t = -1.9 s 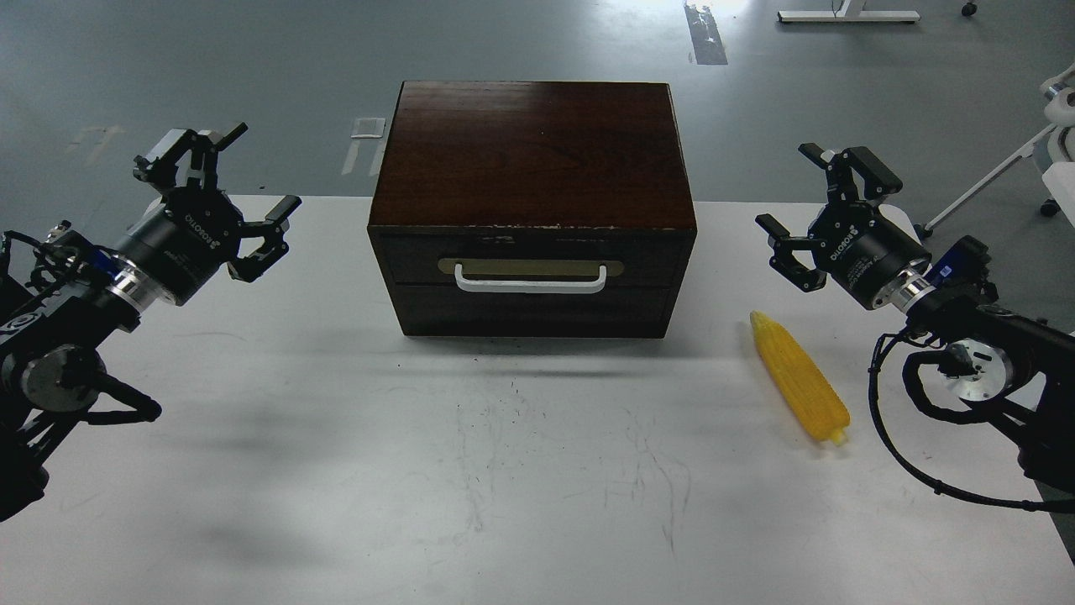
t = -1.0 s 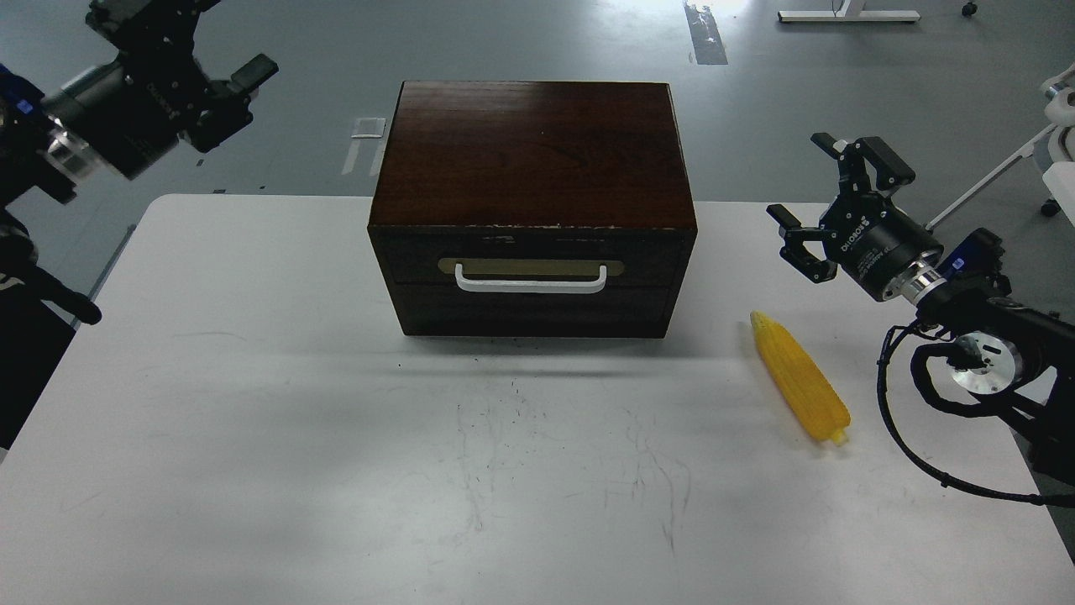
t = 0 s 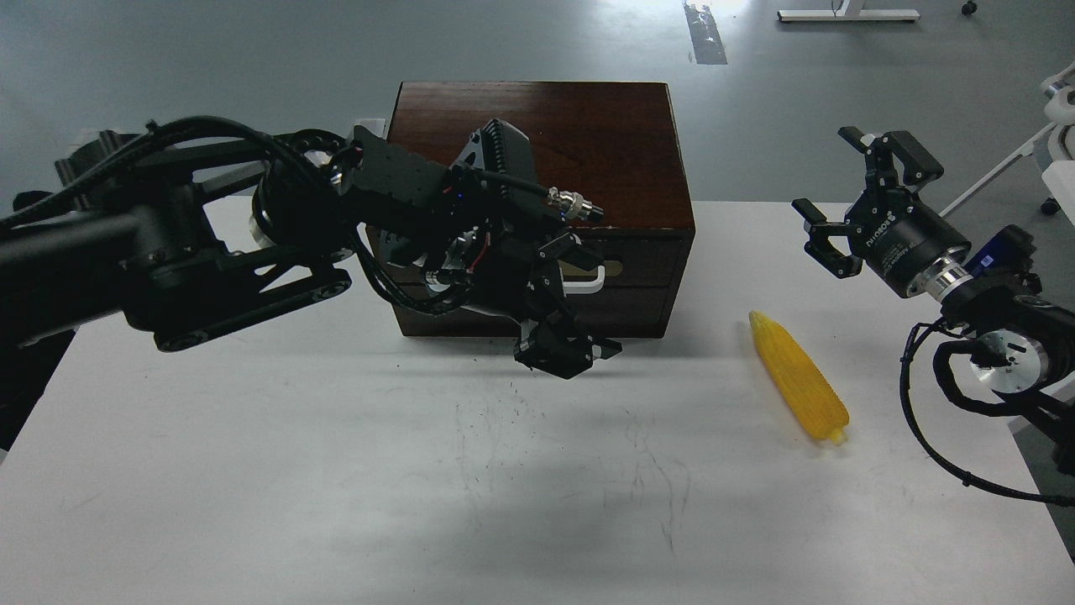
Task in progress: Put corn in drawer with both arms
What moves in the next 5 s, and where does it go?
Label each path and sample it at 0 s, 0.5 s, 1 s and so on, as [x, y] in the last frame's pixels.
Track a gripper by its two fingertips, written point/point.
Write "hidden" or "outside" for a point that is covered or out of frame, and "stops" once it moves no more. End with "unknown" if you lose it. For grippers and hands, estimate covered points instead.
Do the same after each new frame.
dark wooden drawer with white handle: [531, 259] [531, 259] [531, 259] [531, 259] [531, 259] [531, 268] [531, 282] stops
robot's left gripper: [610, 362]/[596, 281] [566, 353]/[552, 279] [563, 346]/[547, 275] [559, 352]/[543, 283] [560, 363]/[544, 293] [571, 394]/[562, 319] [582, 440]/[583, 357] [601, 429]/[598, 343] [620, 166]/[589, 193] [329, 75]/[366, 150] [249, 115]/[299, 183]
robot's right gripper: [846, 135]/[802, 201] [853, 135]/[808, 201] [854, 137]/[809, 203] [853, 137]/[809, 203] [854, 137]/[809, 203] [854, 139]/[809, 204] [853, 146]/[809, 210] [858, 143]/[813, 208] [872, 141]/[827, 206] [892, 150]/[851, 218] [836, 284]/[861, 322]

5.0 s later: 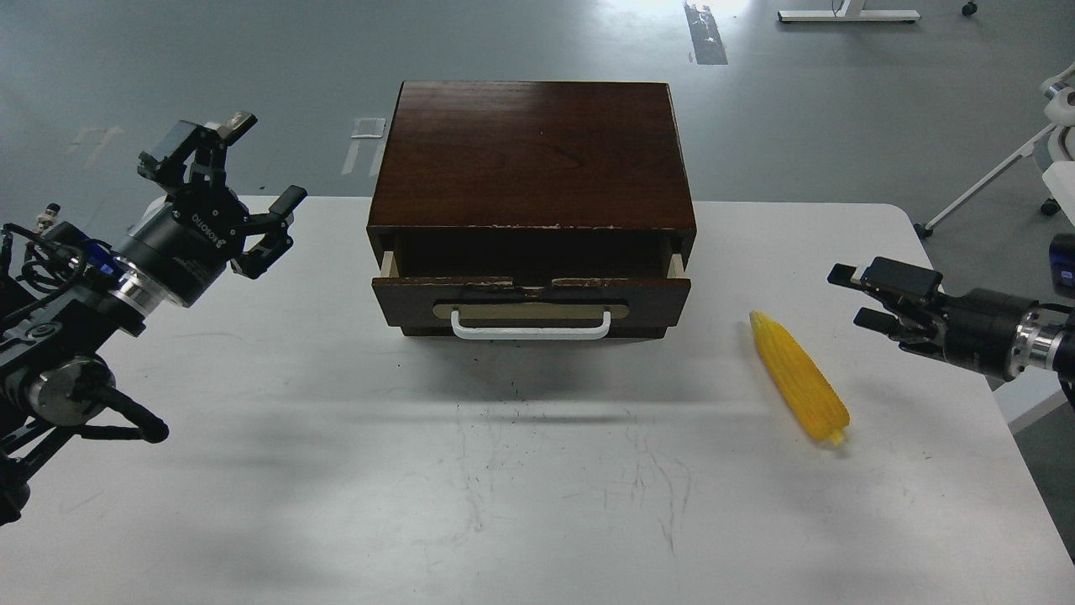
yellow corn cob: [801, 378] [801, 378] [801, 377] [781, 353] [676, 263] [574, 180] [565, 226] [560, 251] [561, 261] hidden hidden
robot's left gripper: [249, 115]/[300, 183] [252, 116]/[302, 184] [261, 118]/[310, 186] [255, 111]/[306, 179] [252, 106]/[305, 174] [246, 102]/[299, 171] [239, 98]/[293, 167] stops
robot's right gripper: [837, 289]/[864, 325] [808, 348]/[853, 354] [795, 371]/[810, 371] [807, 353]/[807, 353] [763, 127]/[764, 127] [595, 189]/[595, 188] [593, 231]/[593, 229] [585, 258]/[585, 246] [584, 282]/[584, 233] [578, 236]/[584, 168] [665, 65]/[712, 66]

